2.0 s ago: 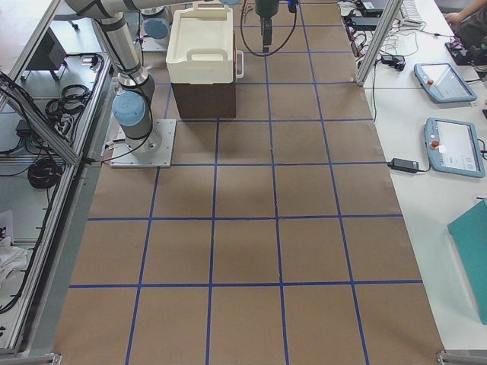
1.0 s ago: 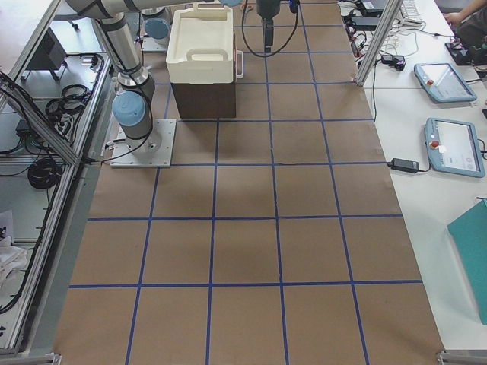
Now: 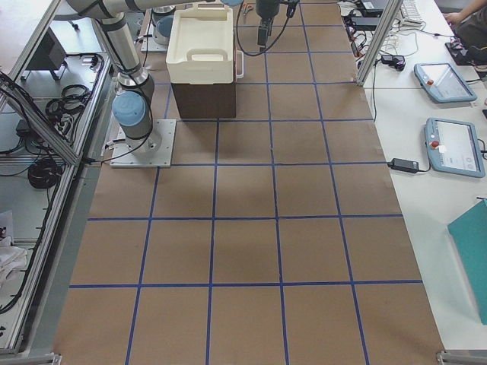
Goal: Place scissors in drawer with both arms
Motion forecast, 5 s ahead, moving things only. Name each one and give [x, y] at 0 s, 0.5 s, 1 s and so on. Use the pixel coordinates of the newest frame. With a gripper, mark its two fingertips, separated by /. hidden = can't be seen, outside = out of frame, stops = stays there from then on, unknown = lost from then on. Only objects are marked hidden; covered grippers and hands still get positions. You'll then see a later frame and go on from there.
robot's left gripper: outside outside outside outside outside [244, 4]/[231, 4] [247, 9]/[233, 7] [251, 11]/[237, 10] [251, 13]/[238, 12] stops
robot's right gripper: [268, 37]/[263, 52] [269, 37]/[257, 48] [268, 38]/[253, 46] [268, 44]/[252, 50] [267, 51]/[251, 55] [265, 56]/[250, 59] [260, 60]/[245, 61] [255, 64]/[240, 65] [254, 66]/[240, 67] stops

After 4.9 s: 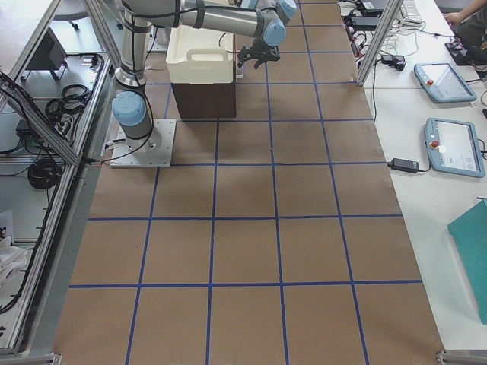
wooden drawer with white handle: [218, 68] [218, 68] [218, 68] [218, 68] [218, 68] [218, 68] [219, 68] [222, 68] [225, 68] [229, 68] [233, 68]
robot's left gripper: [249, 15]/[239, 14] [250, 16]/[240, 15] [250, 16]/[240, 15] [248, 15]/[241, 15] [248, 13]/[243, 13] [254, 4]/[249, 4] outside outside outside outside outside
robot's right gripper: [254, 69]/[239, 68] [252, 70]/[237, 68] [252, 71]/[237, 68] [252, 71]/[238, 69] [252, 73]/[237, 70] [252, 73]/[238, 71] [254, 73]/[239, 71] [257, 73]/[243, 72] [261, 73]/[247, 74] [266, 74]/[252, 75] [270, 74]/[256, 76]

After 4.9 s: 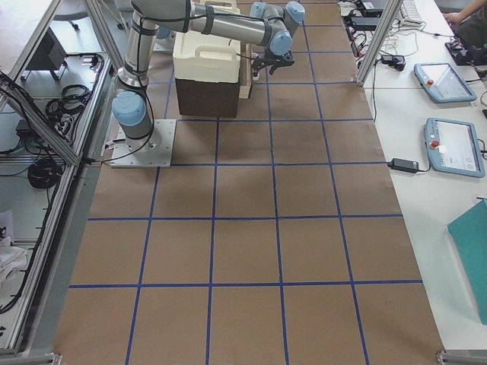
wooden drawer with white handle: [233, 68] [235, 68] [237, 68] [240, 68] [242, 68] [244, 68] [247, 68] [249, 69] [250, 69] stops
robot's right gripper: [269, 75]/[255, 76] [272, 73]/[258, 76] [275, 73]/[261, 76] [277, 73]/[262, 76] [279, 73]/[265, 76] [281, 73]/[267, 77] [283, 73]/[269, 77] [285, 74]/[271, 78] [287, 73]/[274, 78] stops

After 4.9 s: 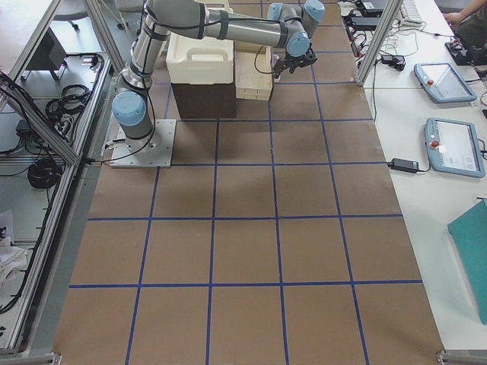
orange-handled scissors: hidden hidden [264, 26] [264, 26] [261, 29] [254, 38] [252, 48] [250, 55] [249, 59] [248, 63] [247, 65]
robot's left gripper: outside outside outside [265, 4]/[259, 4] [264, 23]/[258, 22] [255, 41]/[248, 40] [252, 51]/[246, 49] [254, 57]/[247, 55] [251, 61]/[244, 60] [250, 63]/[243, 61] [253, 63]/[239, 59]
robot's right gripper: [290, 74]/[276, 79] [290, 69]/[276, 74] [288, 51]/[278, 61] [282, 38]/[281, 52] [277, 33]/[281, 46] [269, 34]/[273, 47] [268, 38]/[270, 52] [267, 37]/[268, 51] stops

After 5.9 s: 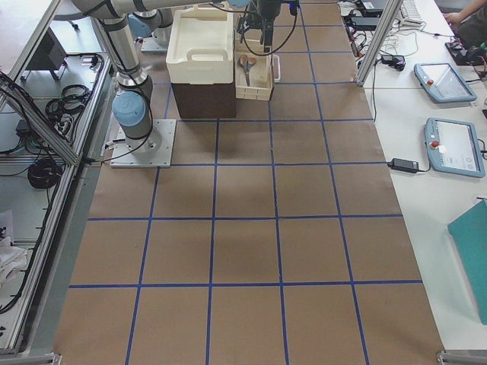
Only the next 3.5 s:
robot's left gripper: [260, 46]/[241, 44] [267, 20]/[252, 24] outside/[263, 6] outside outside stops

